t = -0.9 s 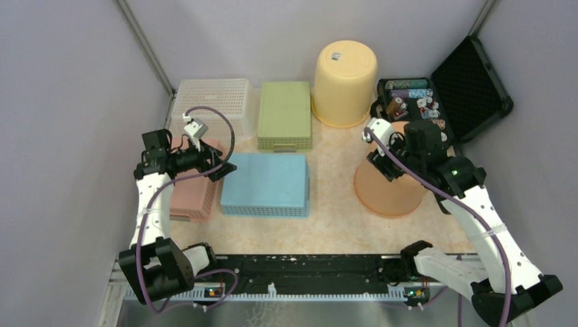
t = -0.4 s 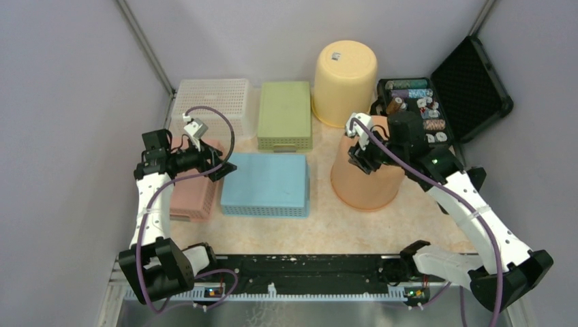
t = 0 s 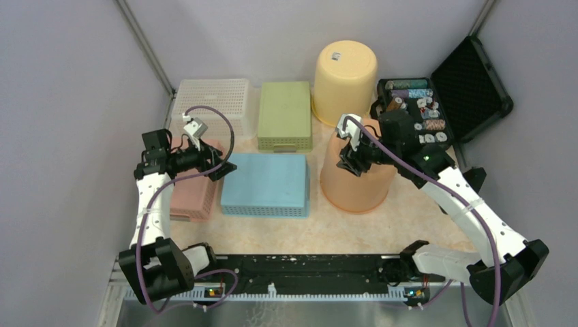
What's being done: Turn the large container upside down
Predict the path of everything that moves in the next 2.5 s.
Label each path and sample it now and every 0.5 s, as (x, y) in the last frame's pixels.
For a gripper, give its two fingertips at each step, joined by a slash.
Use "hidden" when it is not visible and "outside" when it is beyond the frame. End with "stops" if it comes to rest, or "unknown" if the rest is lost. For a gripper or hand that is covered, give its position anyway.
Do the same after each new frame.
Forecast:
robot's left gripper: (223, 153)/(237, 165) (218, 138)/(233, 154) (229, 151)/(239, 182) (253, 152)/(261, 178) (256, 181)/(254, 217) (249, 201)/(247, 238)
robot's right gripper: (337, 165)/(342, 152) (343, 181)/(352, 149) (372, 224)/(372, 183) (377, 231)/(381, 191) (379, 240)/(380, 200) (394, 263)/(398, 219)

